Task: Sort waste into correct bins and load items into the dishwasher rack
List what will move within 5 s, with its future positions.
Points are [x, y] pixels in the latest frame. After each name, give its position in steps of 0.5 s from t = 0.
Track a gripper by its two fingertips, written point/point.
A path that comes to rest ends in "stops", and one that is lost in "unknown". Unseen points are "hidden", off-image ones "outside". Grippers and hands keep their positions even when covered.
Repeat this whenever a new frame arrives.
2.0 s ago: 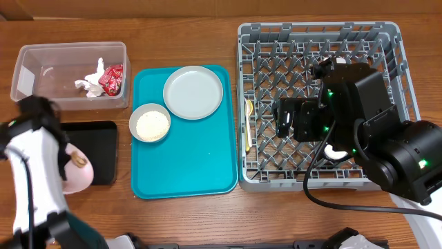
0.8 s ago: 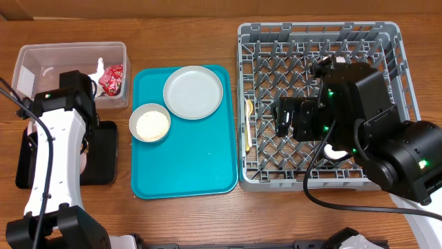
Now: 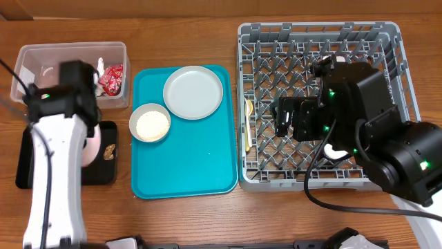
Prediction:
pink plate: [72, 138] [159, 58] [200, 72] [235, 82] [292, 76] [364, 71] [361, 76] [357, 80] stops
robot's left gripper: [43, 141]/[43, 141] [120, 71]/[120, 71] [172, 74]/[172, 74] [190, 77]/[195, 79] [167, 71]/[202, 81] [115, 84]/[165, 95] [122, 84]/[168, 90] [132, 87]/[175, 90] [133, 96]/[175, 96] [149, 75]/[177, 73] [161, 83]/[180, 82]
robot's right gripper: [273, 108]/[318, 105] [269, 101]/[312, 92] [241, 101]/[272, 78] [251, 88]/[254, 86] [313, 102]/[318, 101] [387, 79]/[392, 80] [371, 61]/[380, 60] [361, 67]/[365, 66] [340, 51]/[360, 51] [321, 88]/[338, 91] [321, 95]/[338, 99]

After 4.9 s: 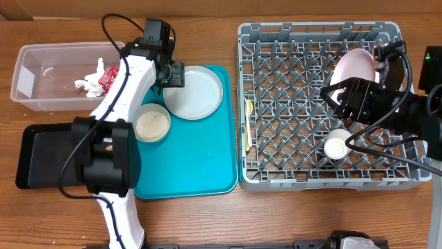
light grey plate: [193, 92] [192, 92] [192, 91] [194, 85] [196, 75] [222, 90] [232, 96] [233, 95] [267, 84] [319, 70] [337, 70]
robot's left gripper: [160, 80]/[180, 80] [157, 91]/[168, 90] [164, 91]/[165, 91] [162, 78]/[162, 78] [155, 70]/[156, 70] [185, 83]/[185, 83] [186, 79]/[186, 79] [188, 78]/[188, 78] [158, 79]/[187, 84] [124, 85]/[174, 92] [124, 87]/[174, 94]
robot's right gripper: [321, 94]/[337, 98] [322, 96]/[339, 100] [322, 96]/[339, 100] [324, 96]/[342, 100] [317, 101]/[334, 101] [272, 94]/[284, 85] [264, 94]/[269, 90] [261, 95]/[264, 93] [285, 90]/[287, 90] [366, 76]/[369, 76] [362, 76]/[365, 75]

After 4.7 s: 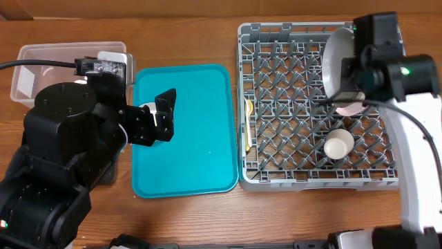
light grey plate: [339, 66] [336, 73] [333, 80] stops
small white bowl: [150, 122] [150, 122] [150, 122] [150, 122] [150, 122] [150, 122] [150, 123] [151, 123] [153, 123] [143, 121] [119, 129]
white rice: [152, 125] [152, 125] [152, 125] [152, 125] [152, 125] [152, 125] [152, 125] [153, 126] [154, 126] [143, 124] [120, 132]
robot's left gripper: [124, 85]/[174, 92] [124, 87]/[174, 94] [112, 96]/[163, 99] [90, 125]/[139, 115] [108, 129]/[144, 112] [116, 131]/[144, 117] [125, 137]/[144, 127] [133, 134]/[137, 132] [138, 136]/[138, 136] [123, 132]/[123, 132] [98, 138]/[98, 138]
robot's right gripper: [366, 74]/[369, 74] [352, 79]/[358, 78] [349, 73]/[379, 72] [307, 87]/[346, 82] [294, 98]/[331, 93] [294, 100]/[331, 96] [295, 101]/[331, 98] [295, 102]/[331, 98] [295, 101]/[331, 98] [295, 102]/[331, 98] [295, 105]/[331, 102]

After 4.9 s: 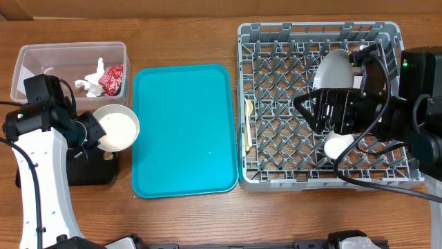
small white bowl: [115, 128] [135, 133] [155, 138] [167, 142] [168, 143] [168, 143] [164, 143] [160, 144] [122, 148] [97, 146] [85, 140]
white rice: [116, 131] [135, 136] [155, 141] [168, 145] [169, 145] [169, 145] [166, 146] [161, 146] [123, 150] hidden hidden
robot's left gripper: [96, 142]/[96, 142] [130, 133]/[130, 133] [146, 143]/[146, 143] [136, 154]/[153, 149] [138, 127]/[158, 123] [174, 136]/[191, 137] [184, 142]/[185, 142] [180, 143]/[180, 143] [151, 145]/[152, 145] [101, 130]/[101, 129] [91, 129]/[91, 129]

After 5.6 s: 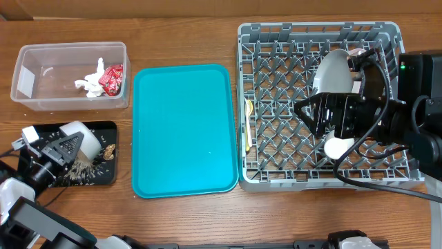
small white bowl: [81, 142] [68, 144] [71, 143] [80, 140] [96, 127] [158, 93] [231, 71] [261, 77] [274, 81] [275, 88] [273, 89]
robot's left gripper: [81, 135]/[81, 135] [66, 139]/[66, 139] [68, 139]/[68, 139] [71, 143]/[71, 143] [90, 133]/[90, 133] [157, 100]/[157, 100] [246, 84]/[246, 84] [265, 88]/[266, 88] [279, 88]/[279, 88] [280, 92]/[280, 92] [276, 95]/[276, 95]
robot's right gripper: [295, 110]/[332, 108] [295, 110]/[332, 108] [295, 111]/[332, 108] [295, 110]/[332, 108] [293, 103]/[329, 100] [300, 93]/[337, 93] [313, 83]/[354, 88] [318, 84]/[360, 91] [318, 89]/[360, 97] stops

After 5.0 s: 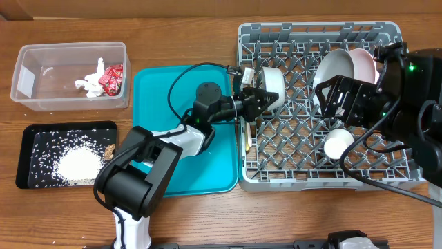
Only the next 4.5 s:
small white bowl: [273, 89] [263, 90] [259, 92] stops
robot's left gripper: [276, 95]/[276, 95] [257, 87]/[263, 92] [231, 80]/[240, 84] [189, 106]/[215, 101] [112, 92]/[155, 92] [109, 93]/[153, 95] stops
robot's right gripper: [317, 91]/[359, 99] [317, 91]/[359, 99] [317, 91]/[359, 99] [322, 91]/[365, 97] [320, 96]/[361, 99] [319, 98]/[361, 101] stops

